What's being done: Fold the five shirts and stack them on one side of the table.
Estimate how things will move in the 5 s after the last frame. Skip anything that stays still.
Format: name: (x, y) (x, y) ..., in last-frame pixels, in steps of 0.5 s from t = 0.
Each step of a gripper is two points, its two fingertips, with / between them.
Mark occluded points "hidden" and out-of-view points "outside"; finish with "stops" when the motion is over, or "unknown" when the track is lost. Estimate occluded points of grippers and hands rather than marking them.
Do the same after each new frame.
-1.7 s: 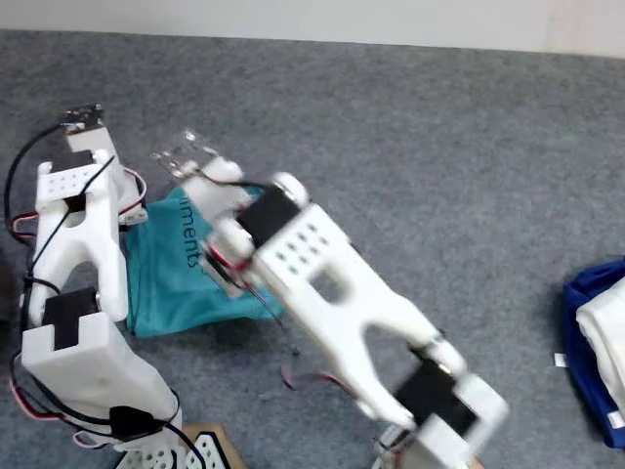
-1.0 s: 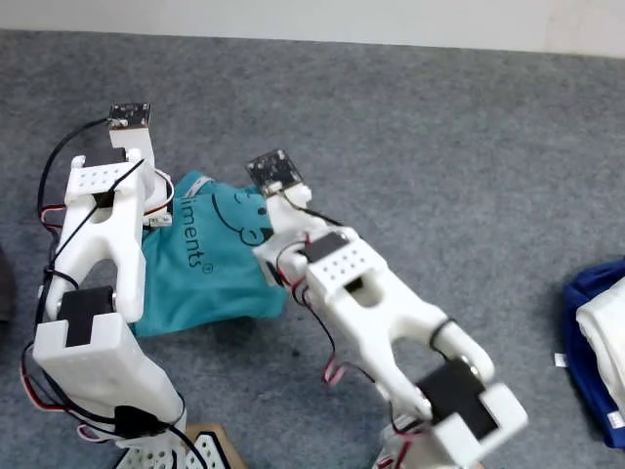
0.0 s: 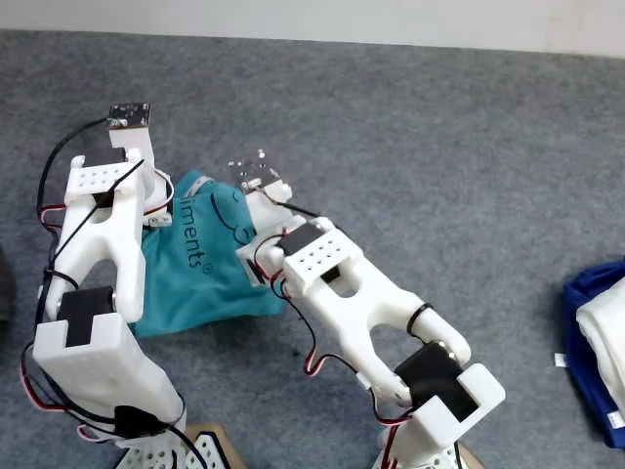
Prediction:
teal shirt: (203, 256) (202, 254) (210, 251) (269, 227) (393, 209) (503, 207) (553, 218) (603, 230) (611, 215) (603, 243) (597, 277)
right gripper: (244, 239)/(269, 221) (243, 234)/(255, 225) (258, 221)/(265, 216) (317, 193)/(325, 190) (417, 190)/(424, 186) (509, 193)/(518, 187) outside outside outside outside outside

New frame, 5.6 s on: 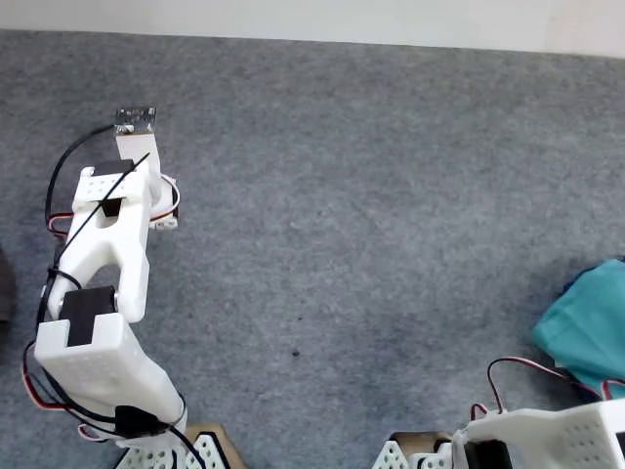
teal shirt: (594, 328) (600, 350) stops
left gripper: (154, 211)/(170, 209) (154, 211)/(170, 209) (155, 211)/(171, 209) (156, 211)/(172, 209) (156, 211)/(172, 209) (149, 211)/(165, 209) (55, 215)/(70, 210) outside outside outside outside
right gripper: outside outside outside outside outside (545, 268)/(566, 279) (486, 272)/(510, 278) (439, 276)/(464, 276) (422, 278)/(446, 277) (415, 282)/(440, 279) (413, 283)/(437, 280)

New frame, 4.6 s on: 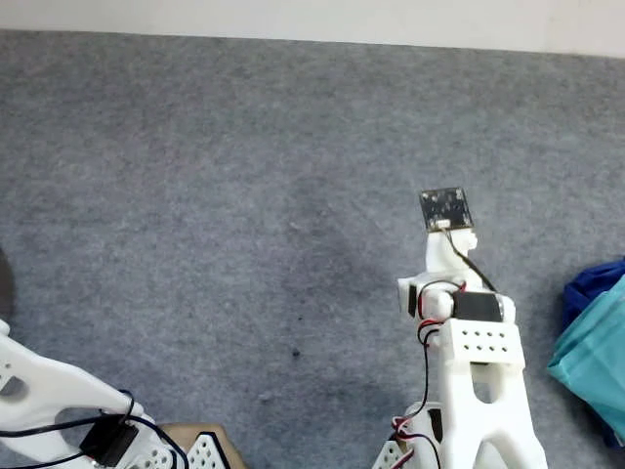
dark olive shirt: (4, 285) (4, 285) (6, 281) hidden (155, 191) (325, 190) stops
left gripper: outside outside outside outside (226, 94)/(237, 96) (299, 83)/(318, 89) (266, 108)/(295, 114) (206, 121)/(243, 125) (176, 129)/(213, 131) (176, 147)/(212, 151) (175, 147)/(211, 150)
right gripper: (414, 282)/(438, 279) (412, 283)/(436, 280) (409, 291)/(434, 288) (410, 291)/(434, 288) (410, 291)/(435, 288) (414, 290)/(438, 288) (429, 276)/(454, 278) (393, 217)/(418, 216) (334, 159)/(360, 152) (311, 166)/(336, 156) (305, 174)/(327, 164)

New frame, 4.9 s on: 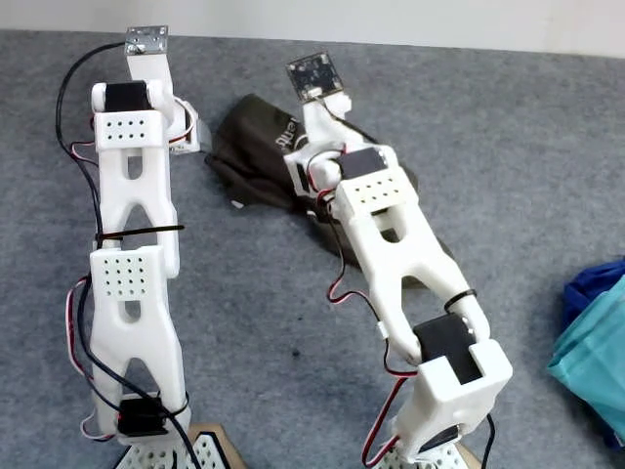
dark olive shirt: (327, 191) (327, 191) (337, 181) (363, 164) (352, 171) (366, 171) (415, 171) (432, 180) (434, 180) (437, 181) (439, 182)
left gripper: (176, 147)/(212, 150) (174, 147)/(209, 149) (174, 147)/(209, 149) (174, 147)/(209, 149) (174, 147)/(209, 149) (164, 147)/(199, 149) (170, 146)/(204, 148) (176, 146)/(210, 149) (197, 149)/(230, 152) (217, 151)/(250, 155) (238, 154)/(270, 158)
right gripper: (303, 174)/(328, 162) (314, 174)/(323, 170) (348, 106)/(356, 103) (383, 4)/(393, 1) (363, 8)/(373, 4) (428, 47)/(436, 45) (539, 106)/(546, 108) (580, 133)/(589, 138) (558, 142)/(571, 148) (536, 152)/(553, 159) (514, 161)/(535, 169)

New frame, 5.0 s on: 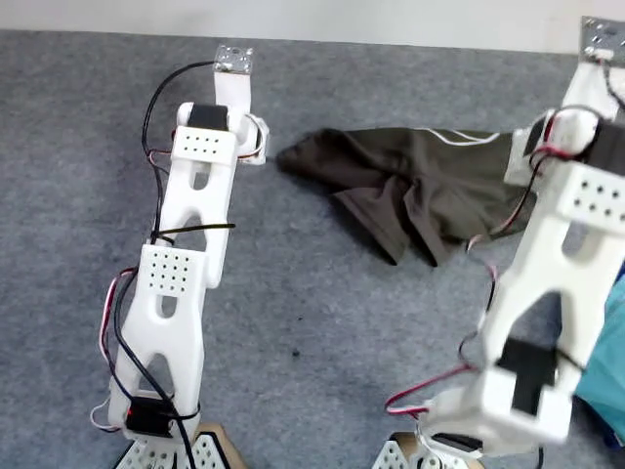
left gripper: (238, 154)/(270, 158) (252, 157)/(284, 160) (266, 159)/(297, 161) (276, 160)/(303, 163) (287, 161)/(309, 164) (295, 162)/(309, 164) (300, 162)/(307, 163) (300, 162)/(307, 163) (300, 162)/(307, 163) (300, 162)/(307, 163) (284, 153)/(291, 154)
right gripper: (514, 161)/(535, 169) (501, 188)/(523, 195) (488, 211)/(511, 217) (475, 219)/(499, 225) (462, 227)/(487, 232) (462, 229)/(487, 234) (473, 227)/(499, 234) (497, 227)/(521, 235) (521, 211)/(534, 219) (530, 203)/(537, 208) (545, 190)/(552, 195)

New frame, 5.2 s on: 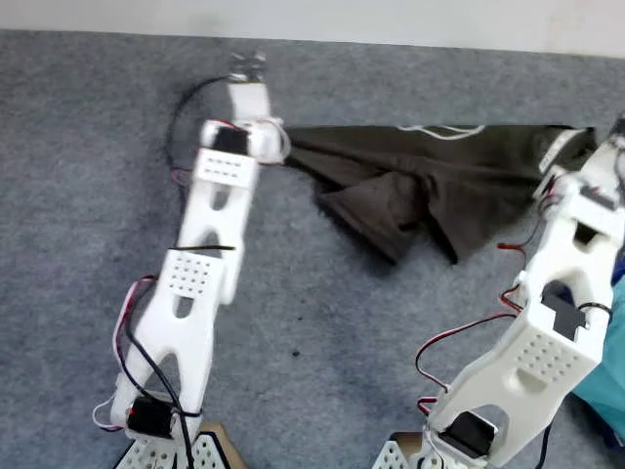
dark olive shirt: (439, 179) (356, 139) (342, 139) (350, 147) (352, 150) (352, 151) (352, 151) (352, 151) (339, 132) (330, 100) (293, 141)
left gripper: (269, 145)/(275, 146) (203, 41)/(210, 41) (192, 45)/(199, 45) (199, 64)/(206, 64) (202, 74)/(209, 74) (204, 81)/(211, 81) (205, 83)/(212, 83) (206, 84)/(213, 84) (185, 44)/(192, 44) outside (57, 2)/(66, 0)
right gripper: (559, 176)/(565, 182) (594, 106)/(603, 111) (471, 129)/(494, 136) (420, 152)/(447, 155) (398, 167)/(426, 170) (395, 165)/(418, 167) (404, 158)/(421, 159) (415, 150)/(425, 151) (450, 119)/(457, 121) (513, 74)/(521, 76) (517, 124)/(525, 127)

